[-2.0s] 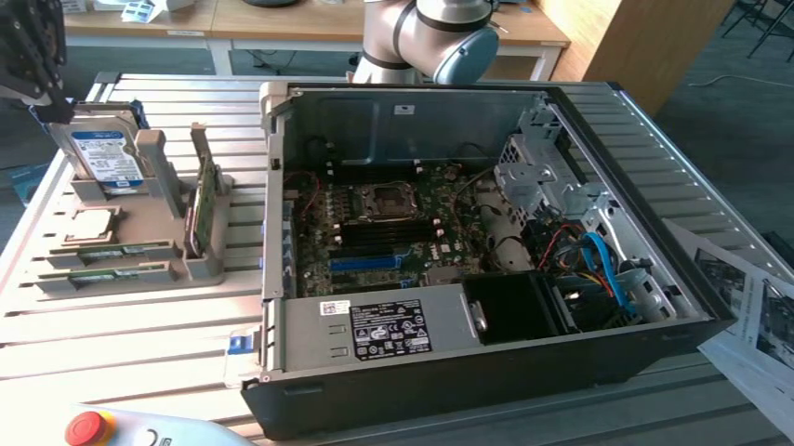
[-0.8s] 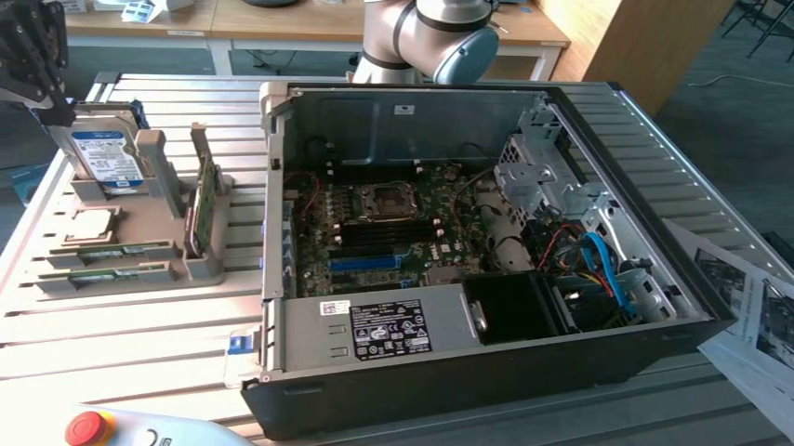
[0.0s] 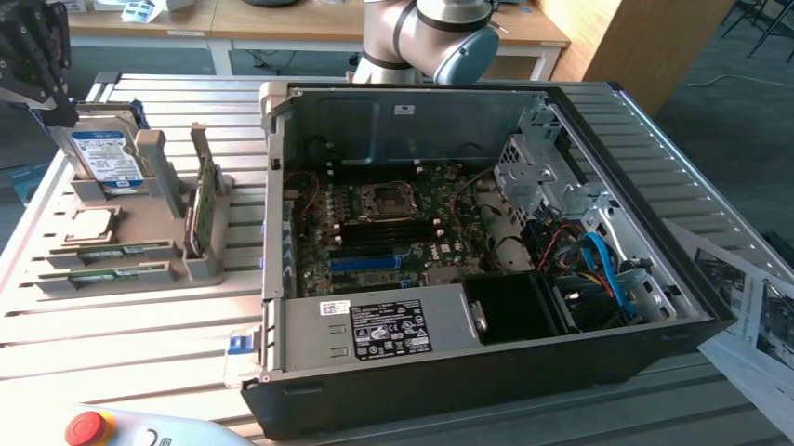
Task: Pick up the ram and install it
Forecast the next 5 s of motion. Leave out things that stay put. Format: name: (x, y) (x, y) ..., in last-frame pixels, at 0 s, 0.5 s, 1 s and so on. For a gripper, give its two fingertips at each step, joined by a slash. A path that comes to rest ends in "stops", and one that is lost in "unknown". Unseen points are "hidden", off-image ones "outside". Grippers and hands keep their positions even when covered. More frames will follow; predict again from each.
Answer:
gripper: (67, 126)/(67, 127) (68, 126)/(67, 127) (67, 127)/(67, 127) (67, 127)/(67, 127) (67, 127)/(67, 127) (69, 130)/(69, 130) (72, 136)/(72, 136) (76, 143)/(76, 143) (84, 157)/(84, 157) stops

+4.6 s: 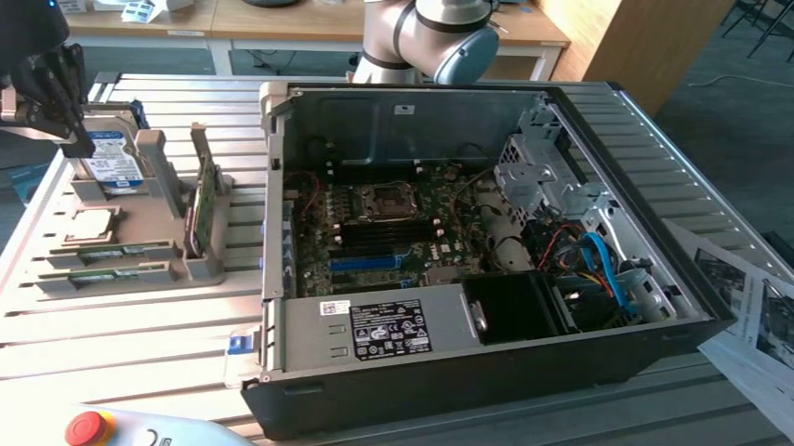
gripper: (84, 157)/(84, 157) (84, 157)/(84, 157) (85, 155)/(83, 159) (87, 152)/(82, 161) (88, 150)/(81, 164) (88, 151)/(82, 165) (91, 156)/(84, 170) (93, 161)/(87, 174) (97, 167)/(91, 180) (100, 173)/(94, 186) (102, 177)/(96, 190)

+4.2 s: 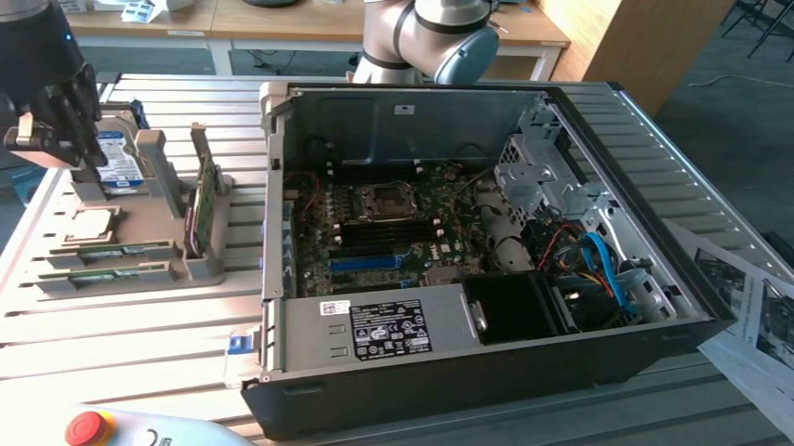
gripper: (98, 169)/(92, 183) (101, 175)/(95, 188) (102, 177)/(96, 190) (102, 178)/(96, 192) (100, 181)/(94, 194) (99, 184)/(93, 198) (96, 188)/(89, 202) (92, 192)/(86, 207) (92, 193)/(85, 208) (93, 196)/(87, 211) (96, 202)/(90, 217)

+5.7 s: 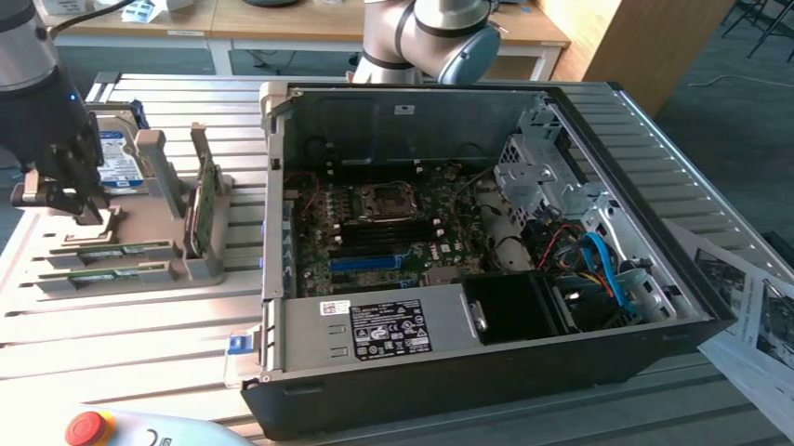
gripper: (100, 210)/(94, 224) (102, 214)/(96, 228) (103, 218)/(97, 232) (105, 222)/(99, 236) (106, 225)/(100, 240) (107, 229)/(101, 243) (108, 231)/(102, 245) (107, 232)/(102, 247) (106, 236)/(101, 251) (105, 240)/(100, 255) (104, 243)/(98, 258)

